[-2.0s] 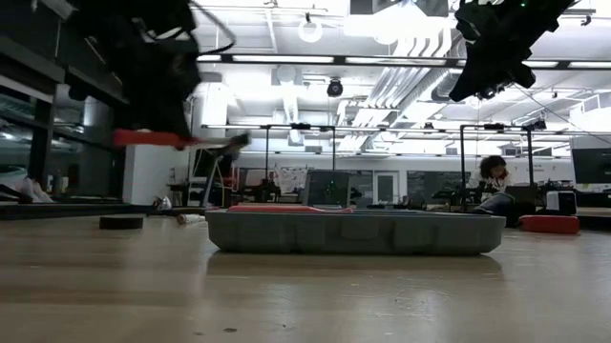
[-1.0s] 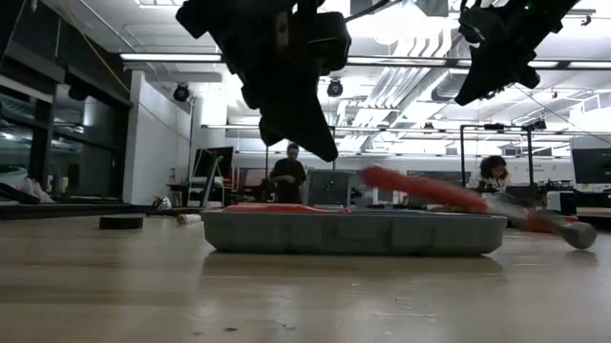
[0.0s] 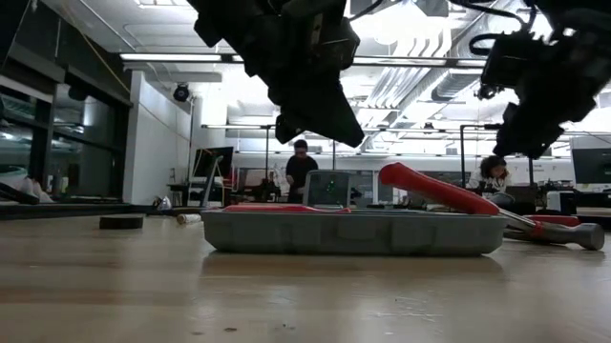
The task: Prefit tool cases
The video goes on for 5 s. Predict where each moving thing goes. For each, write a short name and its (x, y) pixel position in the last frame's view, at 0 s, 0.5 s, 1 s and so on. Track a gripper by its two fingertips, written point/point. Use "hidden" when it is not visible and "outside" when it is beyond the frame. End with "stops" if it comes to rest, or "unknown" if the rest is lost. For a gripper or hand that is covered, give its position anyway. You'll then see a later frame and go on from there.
red-handled claw hammer: (490, 208) (490, 208) (488, 212) (463, 180) (439, 89) (428, 101) (382, 91) (357, 111) (332, 130) (315, 155) (309, 169)
gray plastic tool case: (353, 232) (353, 232) (337, 231) (323, 231) (321, 231) (321, 231) (321, 231) (321, 231) (321, 231) (322, 231) (335, 230)
robot's left gripper: (358, 141)/(359, 138) (354, 148)/(363, 134) (353, 150)/(362, 135) (353, 140)/(362, 125) (343, 43)/(346, 32) (334, 76)/(327, 80) (336, 93)/(327, 98) (303, 105)/(302, 103) (262, 129)/(263, 122) (258, 156)/(261, 149) (270, 179)/(277, 165)
robot's right gripper: (501, 148)/(499, 152) (519, 189)/(499, 195) (540, 250)/(521, 254) (508, 223)/(507, 226) (452, 94)/(451, 98) (444, 99)/(444, 104) (396, 85)/(396, 90) (384, 86)/(384, 95) (366, 100)/(366, 114) (387, 119)/(387, 134) (393, 130)/(393, 145)

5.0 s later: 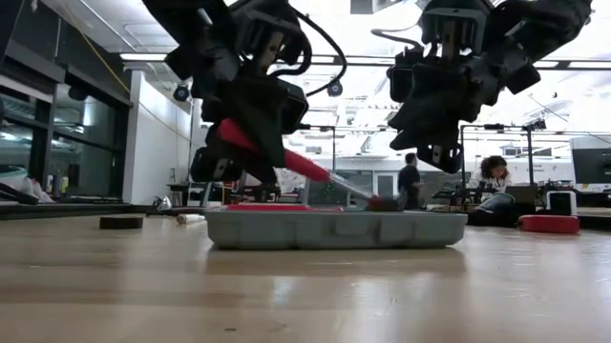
red-handled claw hammer: (309, 169) (317, 176) (322, 183) (320, 194) (319, 204) (318, 210) (318, 214) hidden hidden hidden hidden
gray plastic tool case: (335, 230) (334, 231) (333, 232) (333, 232) (333, 232) (333, 232) (333, 232) (334, 232) (339, 232) (356, 232) (356, 232)
robot's left gripper: (270, 179)/(277, 165) (281, 195)/(290, 179) (267, 176)/(275, 156) (242, 208)/(255, 180) (225, 211)/(242, 170) (184, 203)/(202, 167) (226, 178)/(239, 148) (288, 146)/(294, 114) (266, 154)/(265, 122) (233, 187)/(225, 166) (214, 191)/(213, 171)
robot's right gripper: (393, 130)/(393, 145) (393, 139)/(393, 152) (407, 159)/(408, 171) (409, 161)/(410, 172) (409, 161)/(410, 172) (405, 163)/(407, 174) (412, 167)/(413, 169) (355, 241)/(355, 241) (345, 183)/(345, 183) (387, 212)/(387, 212) (361, 198)/(361, 198)

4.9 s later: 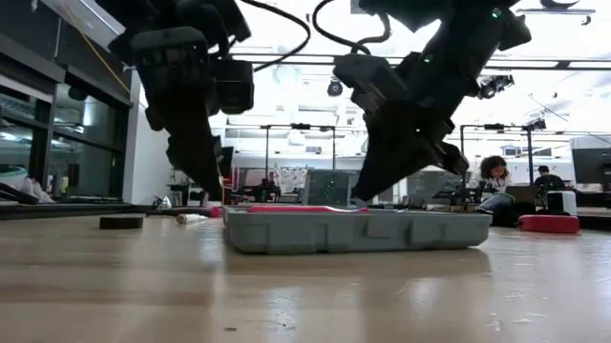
clear tester screwdriver with brass cap: (196, 218) (196, 218) (196, 218) (196, 218) (196, 218) (197, 218) (202, 219) (207, 220) stops
robot's left gripper: (216, 192)/(213, 169) (200, 172)/(205, 155) (180, 173)/(196, 162) (174, 205)/(195, 196) (182, 221)/(207, 215) (187, 221)/(191, 221) (218, 175)/(219, 174) (213, 169)/(213, 169) (206, 193)/(203, 192) (203, 220)/(201, 222) (185, 233)/(185, 234)
robot's right gripper: (362, 197)/(362, 197) (333, 166)/(333, 166) (314, 157)/(314, 157) (366, 135)/(366, 135) (390, 150)/(390, 150) (397, 141)/(397, 141) (403, 108)/(403, 108) (420, 116)/(420, 116) (441, 112)/(441, 112) stops

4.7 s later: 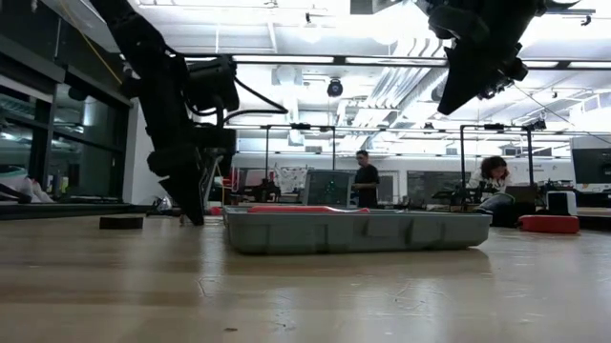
gray plastic tool case: (356, 232) (356, 232) (356, 232) (356, 232) (355, 232) (351, 232) (347, 232) (347, 232) (341, 232) (345, 232) (347, 231)
clear tester screwdriver with brass cap: (210, 220) (205, 220) (224, 175) (264, 150) (267, 188) hidden hidden hidden hidden hidden hidden
robot's left gripper: (193, 234)/(192, 235) (185, 228)/(185, 228) (209, 181)/(210, 180) (254, 143)/(255, 140) (276, 190)/(277, 187) (263, 223)/(265, 218) (274, 191)/(278, 183) (278, 189)/(282, 182) (268, 210)/(271, 206) (276, 199)/(280, 193) (274, 213)/(276, 210)
robot's right gripper: (444, 112)/(444, 112) (447, 113)/(447, 113) (452, 115)/(452, 115) (441, 112)/(441, 112) (439, 112)/(439, 112) (440, 112)/(440, 112) (403, 121)/(403, 121) (345, 188)/(345, 188) (338, 208)/(338, 208) (341, 198)/(341, 198) (346, 209)/(346, 209)

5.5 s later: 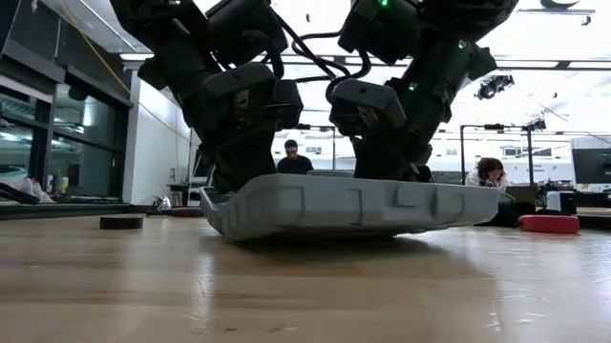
gray plastic tool case: (346, 207) (351, 232) (351, 232) (351, 232) (351, 232) (351, 232) (306, 232) (287, 232) stops
robot's left gripper: (269, 235)/(270, 232) (278, 207)/(280, 204) (280, 194)/(281, 190) (261, 153)/(262, 148) (203, 188)/(205, 184) (194, 231)/(196, 229) (197, 231)/(199, 229) (191, 183)/(192, 181) (258, 112)/(260, 108) (262, 127)/(265, 123) (262, 152)/(265, 149)
robot's right gripper: (355, 227)/(355, 227) (348, 216)/(348, 216) (329, 185)/(329, 185) (363, 149)/(363, 149) (474, 215)/(474, 215) (446, 242)/(446, 242) (407, 239)/(407, 239) (415, 195)/(415, 195) (394, 133)/(394, 133) (391, 158)/(391, 158) (343, 180)/(343, 180)

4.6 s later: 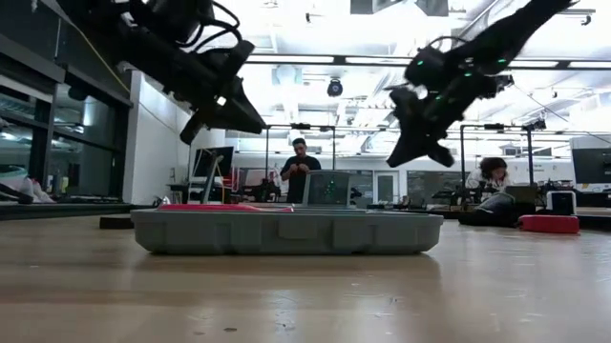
robot's left gripper: (264, 129)/(267, 125) (261, 151)/(264, 149) (252, 157)/(255, 155) (253, 157)/(255, 154) (253, 161)/(255, 157) (257, 158)/(259, 155) (263, 151)/(265, 148) (262, 152)/(265, 148) (261, 154)/(263, 151) (254, 161)/(256, 159) (254, 162)/(256, 159)
robot's right gripper: (388, 163)/(388, 163) (337, 184)/(337, 184) (348, 218)/(348, 218) (350, 225)/(350, 225) (391, 206)/(391, 206) (458, 195)/(458, 195) (434, 195)/(434, 195) (396, 180)/(396, 180) (370, 182)/(370, 182) (370, 189)/(368, 191) (370, 190)/(368, 191)

